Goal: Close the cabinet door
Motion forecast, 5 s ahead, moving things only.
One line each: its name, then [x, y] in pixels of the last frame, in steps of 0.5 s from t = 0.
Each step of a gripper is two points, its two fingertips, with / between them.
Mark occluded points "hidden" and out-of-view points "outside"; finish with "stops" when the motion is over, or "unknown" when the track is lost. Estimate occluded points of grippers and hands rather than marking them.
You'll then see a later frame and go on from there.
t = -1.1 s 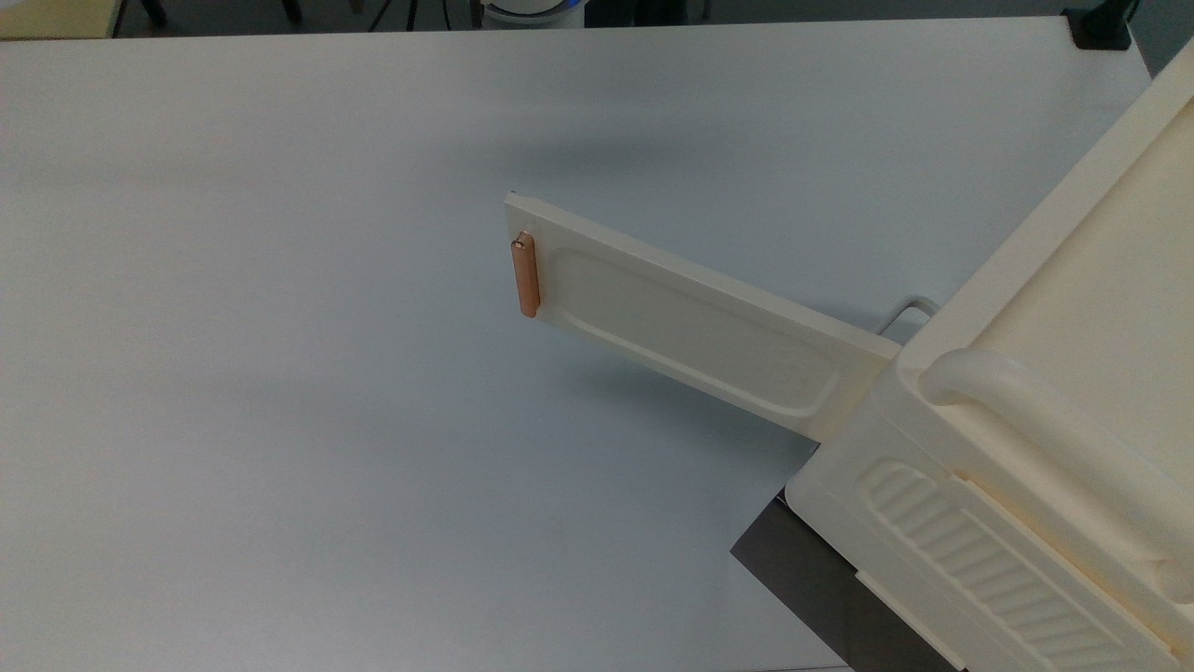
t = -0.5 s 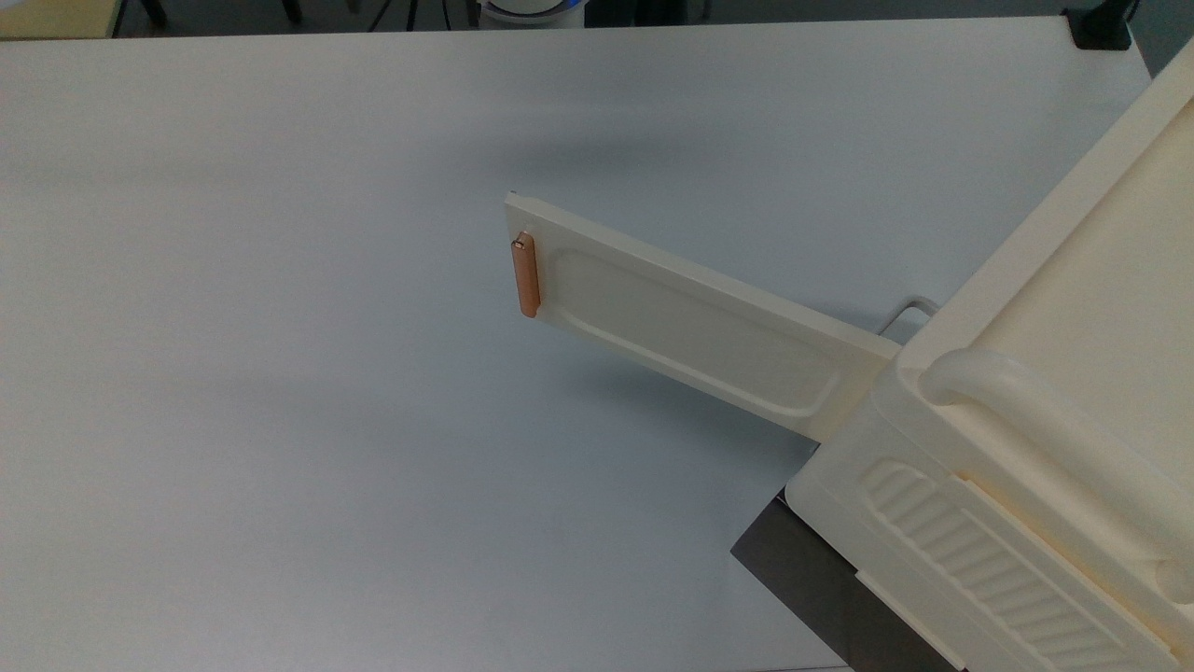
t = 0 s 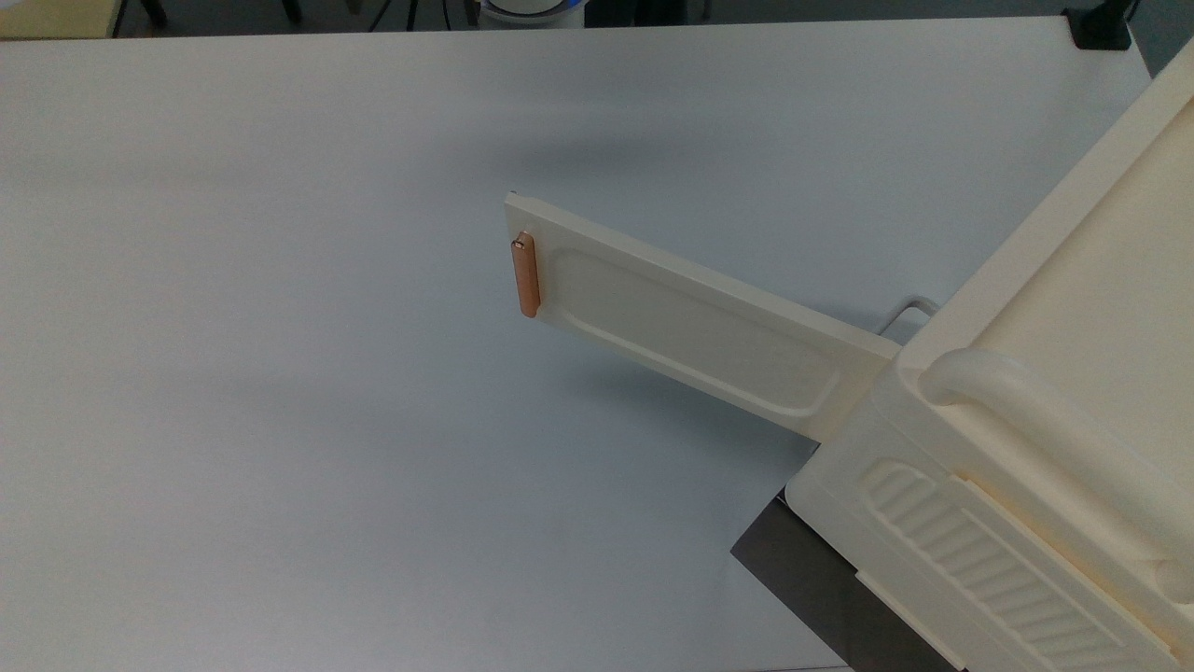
cream cabinet door with copper handle: [696, 319] [696, 319] [696, 319] [696, 319] [696, 319] [701, 314] [724, 295] [784, 262] [923, 248] [994, 269] [994, 269]
gripper: [354, 10]/[464, 19] [377, 19]/[459, 24] [431, 47]/[446, 48] [461, 145]/[464, 145] [439, 224]/[441, 224] [463, 262]/[465, 262] [557, 231]/[559, 232] [712, 213]/[714, 214] [867, 196]/[872, 197] [921, 213]/[926, 213] [912, 215]/[925, 216]

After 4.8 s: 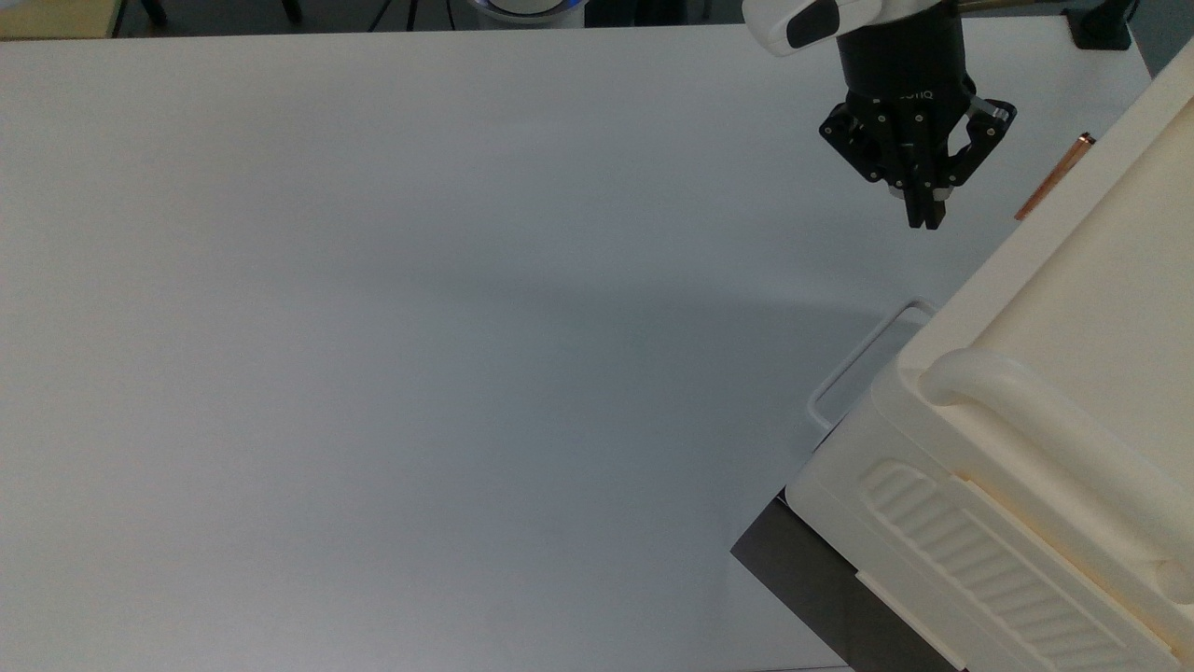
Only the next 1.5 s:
gripper: [927, 215]/[935, 216] [743, 171]/[768, 172] [458, 32]/[541, 39] [384, 22]/[490, 39]

